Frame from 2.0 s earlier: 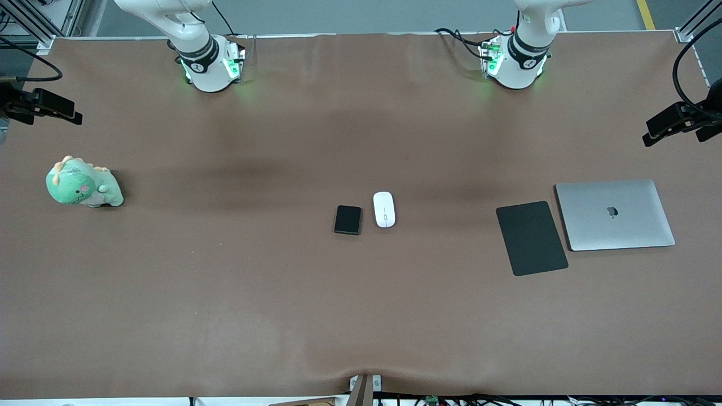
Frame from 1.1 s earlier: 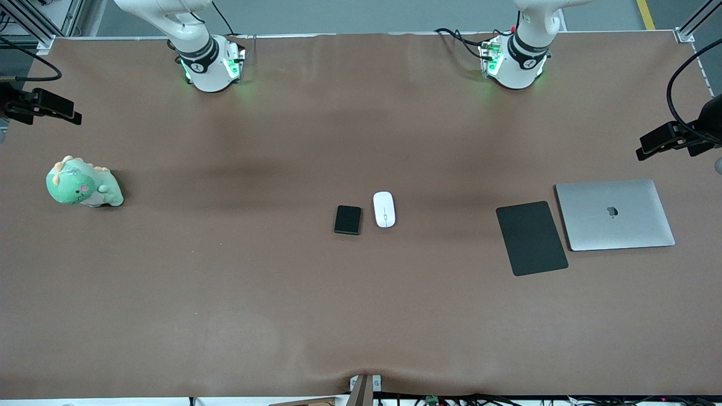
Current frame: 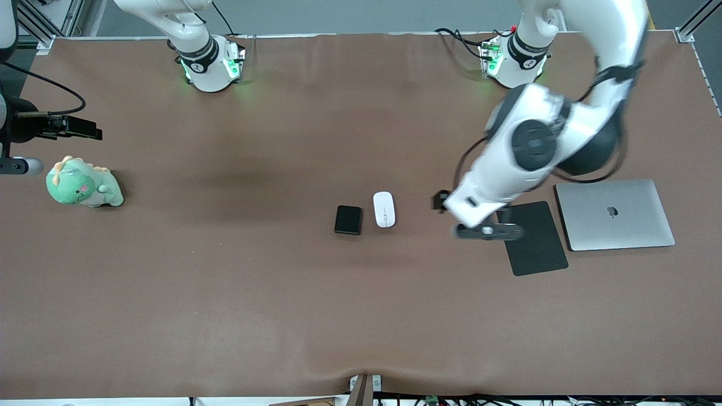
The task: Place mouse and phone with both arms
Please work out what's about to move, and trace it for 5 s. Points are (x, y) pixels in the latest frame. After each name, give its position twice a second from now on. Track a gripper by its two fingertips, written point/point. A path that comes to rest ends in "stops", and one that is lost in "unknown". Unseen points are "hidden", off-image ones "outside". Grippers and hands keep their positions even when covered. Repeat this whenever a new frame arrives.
white computer mouse: (384, 209) (384, 209) hidden hidden hidden hidden hidden (534, 242) stops
robot's left gripper: (443, 209)/(481, 210) (386, 210)/(418, 207) (371, 214)/(400, 208) (370, 210)/(398, 204) (382, 214)/(400, 210) (473, 243)/(494, 239) (529, 244)/(549, 240) (531, 242)/(551, 239) (527, 242)/(546, 239) (531, 253)/(563, 248) (597, 249)/(641, 238)
robot's right gripper: (59, 135)/(100, 135) (72, 152)/(112, 151) (97, 168)/(134, 167) (126, 178)/(160, 177) (157, 182)/(190, 181) (183, 185)/(216, 185) (215, 186)/(247, 186) (250, 190)/(282, 191) (282, 195)/(313, 196) (306, 201)/(336, 204) (325, 206)/(354, 209)

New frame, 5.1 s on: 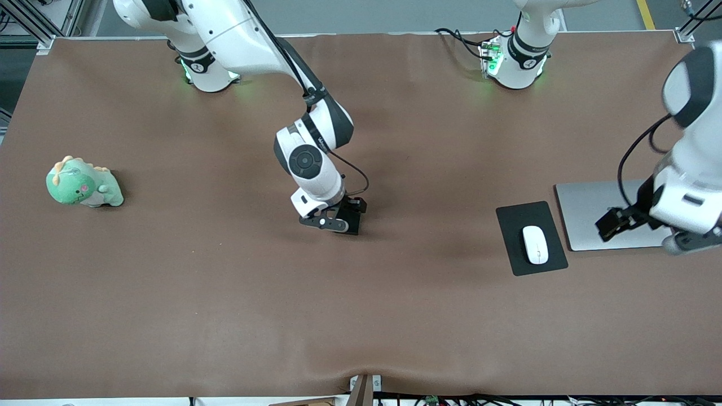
small black phone: (347, 220) (347, 220) (347, 219) (339, 219) (316, 223) (288, 220) (252, 208) (223, 202) (189, 201) (169, 199) (170, 196)
robot's left gripper: (605, 238)/(650, 226) (626, 188)/(677, 178) (630, 161)/(680, 152) (621, 159)/(670, 152) (615, 158)/(661, 152) (612, 157)/(658, 151) (594, 156)/(642, 151) (598, 157)/(647, 151) (601, 154)/(651, 148) (598, 153)/(648, 148) (581, 149)/(631, 145)
robot's right gripper: (330, 207)/(358, 211) (336, 210)/(363, 214) (335, 214)/(360, 216) (333, 212)/(356, 216) (308, 216)/(331, 224) (279, 209)/(302, 217) (243, 197)/(267, 203) (214, 194)/(237, 197) (179, 197)/(201, 197) (159, 194)/(180, 194) (160, 193)/(181, 193)

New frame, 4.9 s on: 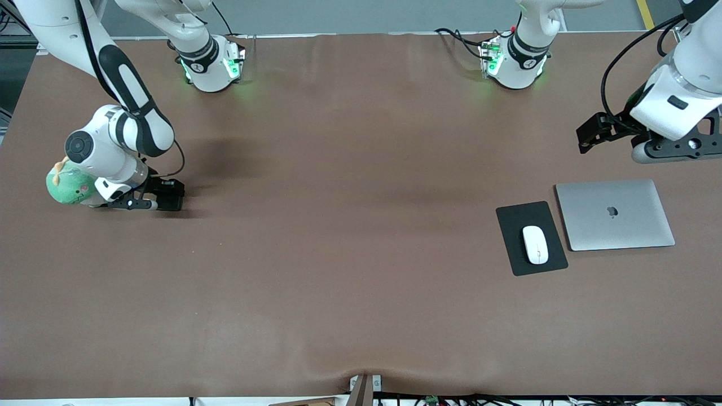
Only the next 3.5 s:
robot's right gripper: (159, 193)/(181, 193) (156, 194)/(182, 194) (140, 208)/(168, 206) (120, 217)/(151, 213) (86, 219)/(123, 213) (59, 206)/(102, 197) (41, 174)/(86, 165) (20, 139)/(68, 130)

